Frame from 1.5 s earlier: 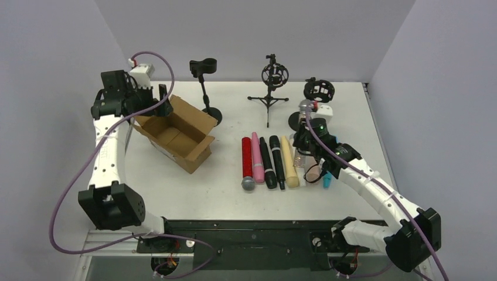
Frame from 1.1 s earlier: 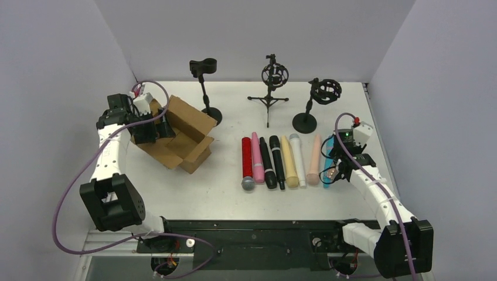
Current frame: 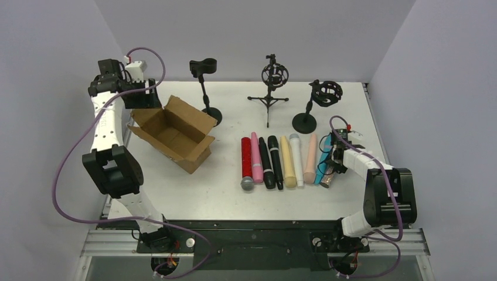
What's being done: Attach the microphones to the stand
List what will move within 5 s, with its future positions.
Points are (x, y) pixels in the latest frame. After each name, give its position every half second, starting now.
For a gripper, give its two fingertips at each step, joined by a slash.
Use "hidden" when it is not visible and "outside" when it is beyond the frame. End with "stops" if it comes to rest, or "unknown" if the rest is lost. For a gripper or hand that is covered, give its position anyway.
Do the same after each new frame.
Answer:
open cardboard box: (174, 134) (174, 131) (175, 129) (172, 124) (168, 109) stops
left gripper: (152, 110)/(161, 108) (150, 118)/(157, 115) (147, 126)/(153, 123) (145, 124)/(150, 120) (148, 100)/(152, 94) (129, 108)/(138, 90) (131, 103)/(135, 83) (136, 99)/(140, 80) (148, 81)/(159, 66) (174, 65)/(188, 56) (201, 82)/(214, 64)
right gripper: (328, 165)/(341, 168) (322, 162)/(335, 166) (316, 159)/(330, 163) (308, 156)/(323, 159) (296, 152)/(313, 154) (291, 148)/(310, 149) stops

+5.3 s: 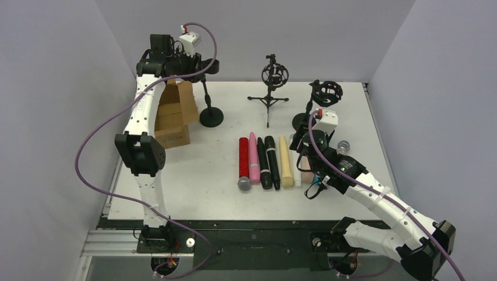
black round-base clip stand: (208, 93) (210, 105) (217, 124) (223, 140) stops
cream microphone: (286, 161) (286, 161) (286, 161) (286, 161) (286, 161) (286, 161) (286, 161) (286, 161) (286, 161) (286, 161) (284, 152)
left gripper: (200, 79)/(207, 68) (200, 89)/(205, 78) (206, 108)/(210, 96) (210, 126)/(215, 109) (208, 130)/(212, 105) (174, 107)/(184, 97) (170, 120)/(184, 111) (171, 124)/(185, 116) (171, 124)/(186, 116) (171, 123)/(185, 116) (172, 119)/(187, 109)
right gripper: (290, 148)/(308, 150) (286, 149)/(304, 151) (279, 152)/(297, 154) (272, 156)/(290, 157) (271, 157)/(289, 158) (270, 158)/(287, 159) (275, 157)/(292, 159) (284, 159)/(299, 161) (282, 158)/(297, 160) (279, 160)/(294, 161) (278, 156)/(289, 156)

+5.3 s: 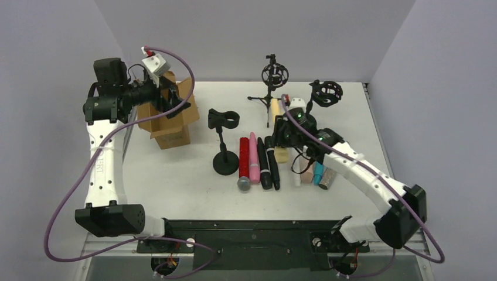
cream microphone: (279, 130) (245, 107) (225, 120) (224, 111) (224, 96) (226, 96) (236, 95) (242, 88) (242, 86) (237, 89) (235, 92)
left gripper: (174, 116)/(191, 104) (215, 126)/(212, 92) (215, 126)/(223, 101) (214, 115)/(222, 98) (217, 114)/(225, 103) (227, 121)/(227, 112) (215, 118)/(209, 101) (203, 118)/(196, 94) (205, 127)/(200, 101) (214, 126)/(212, 100) (219, 127)/(220, 108)
right gripper: (275, 140)/(286, 140) (240, 119)/(256, 117) (221, 132)/(235, 125) (237, 106)/(256, 113) (239, 102)/(256, 100) (224, 107)/(240, 96) (223, 96)/(243, 93) (229, 88)/(248, 90) (230, 86)/(248, 89) (225, 90)/(243, 91) (224, 93)/(241, 94)

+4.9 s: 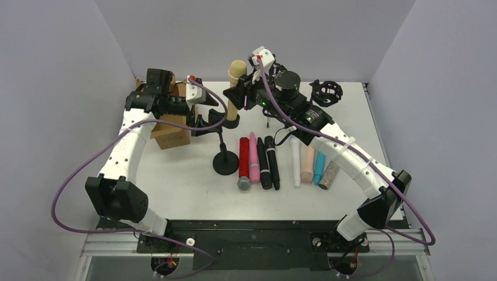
cream microphone: (235, 91) (234, 98) (231, 112) (231, 113) (230, 114) (230, 115) (231, 114) (230, 116) (228, 119) (225, 121) (224, 122)
slim black microphone: (273, 161) (273, 161) (276, 161) (280, 161) (283, 161) stops
left gripper: (218, 129)/(218, 103) (220, 123)/(222, 116) (220, 123)/(222, 116) (218, 125)/(219, 112) (215, 126)/(216, 107) (214, 127)/(214, 105) (215, 125)/(217, 109) (215, 123)/(217, 110) (208, 122)/(208, 99) (204, 117)/(200, 94) (203, 115)/(194, 93)
right gripper: (224, 92)/(241, 93) (224, 99)/(241, 100) (226, 113)/(238, 115) (225, 108)/(238, 115) (223, 101)/(238, 115) (223, 100)/(237, 114) (224, 105)/(236, 114) (223, 110)/(236, 118) (227, 121)/(241, 130) (229, 131)/(245, 143) (218, 131)/(234, 143)

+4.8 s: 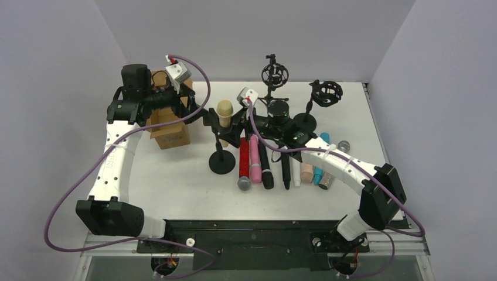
black round-base clip stand: (220, 142) (221, 132) (224, 117) (226, 106) (227, 95) stops
cream microphone: (224, 123) (223, 110) (223, 93) (225, 84) (228, 74) stops
left gripper: (203, 116)/(195, 93) (197, 112)/(197, 96) (189, 111)/(200, 100) (189, 112)/(200, 101) (188, 113)/(200, 102) (185, 114)/(198, 103) (183, 115)/(197, 104) stops
right gripper: (220, 134)/(237, 146) (216, 118)/(230, 128) (216, 100)/(229, 108) (218, 91)/(231, 97) (220, 83)/(234, 86) (228, 106)/(243, 109) (237, 135)/(252, 138) (246, 165)/(260, 166) stops

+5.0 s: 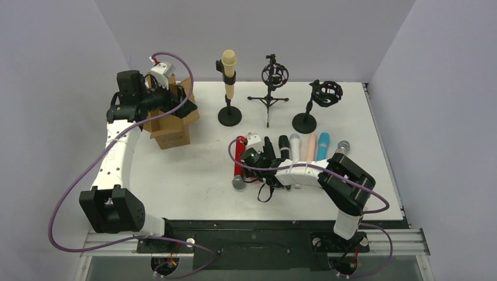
pink microphone: (253, 158) (250, 145) (247, 124) (237, 139) (232, 141) (231, 132) (236, 107) (242, 104) (246, 97) (277, 50) (276, 51)
red microphone with silver head: (239, 163) (228, 162) (218, 161) (210, 159) stops
left gripper: (182, 118)/(197, 106) (193, 125)/(203, 105) (206, 135)/(207, 101) (218, 154)/(226, 128) (223, 143)/(229, 128) (221, 136)/(226, 126) (233, 124)/(227, 113) (243, 124)/(236, 111) (243, 123)/(236, 110) (222, 128)/(232, 114) (212, 139)/(229, 127)
right gripper: (244, 167)/(262, 168) (243, 155)/(261, 154) (245, 138)/(259, 132) (239, 150)/(252, 144) (236, 150)/(250, 146) (241, 126)/(262, 138) (264, 114)/(280, 101) (237, 121)/(249, 107) (236, 100)/(253, 97) (266, 52)/(282, 56) (269, 53)/(283, 56)

